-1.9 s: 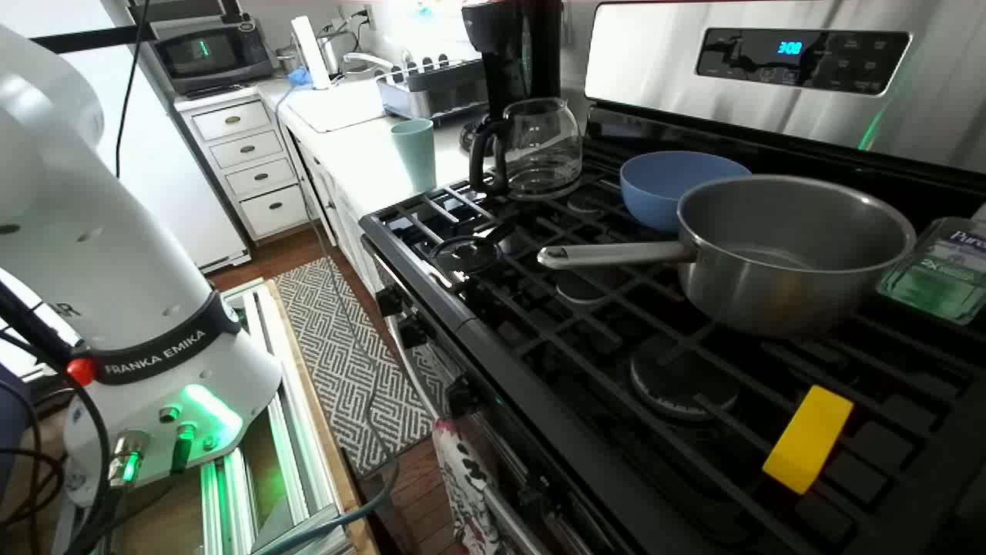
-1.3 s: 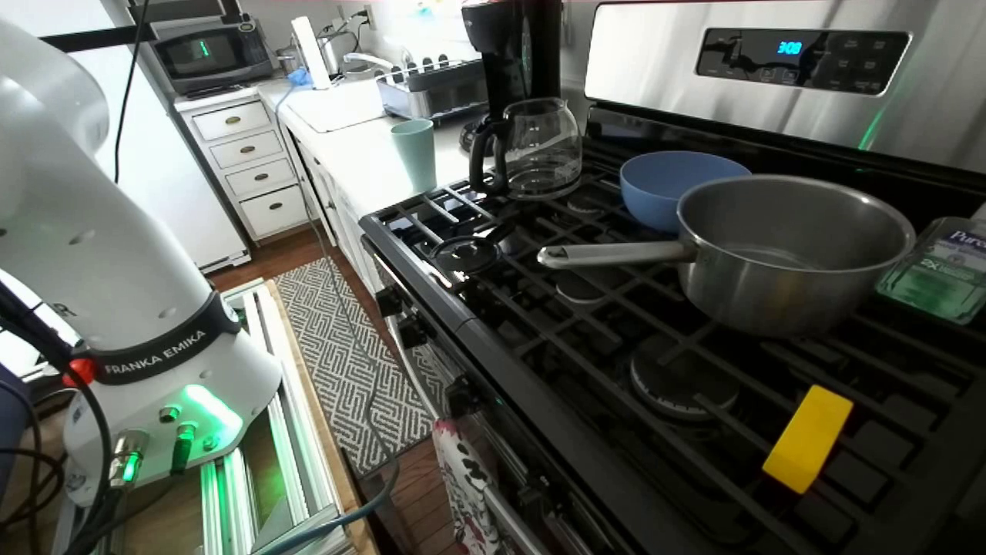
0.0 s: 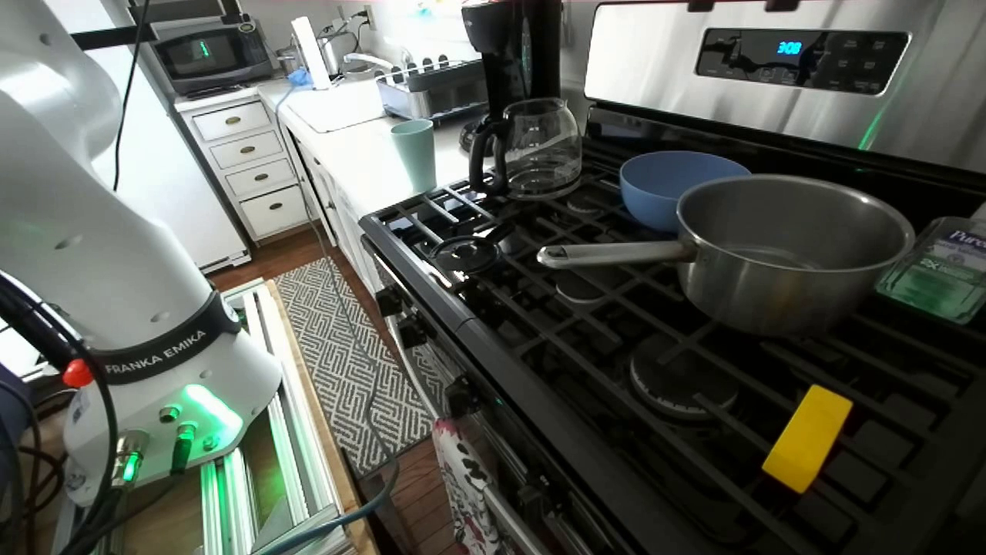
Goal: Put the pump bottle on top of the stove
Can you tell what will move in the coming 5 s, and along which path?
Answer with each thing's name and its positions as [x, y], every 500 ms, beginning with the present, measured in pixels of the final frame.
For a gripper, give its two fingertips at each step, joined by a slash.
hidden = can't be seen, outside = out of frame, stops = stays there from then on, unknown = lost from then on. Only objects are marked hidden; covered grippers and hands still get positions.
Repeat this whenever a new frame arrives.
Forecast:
black robot gripper: [699, 9]/[781, 9] [780, 75]/[876, 86] [830, 94]/[931, 113] [913, 143]/[984, 160] [902, 174]/[984, 200] [898, 188]/[984, 219] [918, 207]/[984, 242] [928, 228]/[984, 264] [943, 230]/[984, 265] outside outside

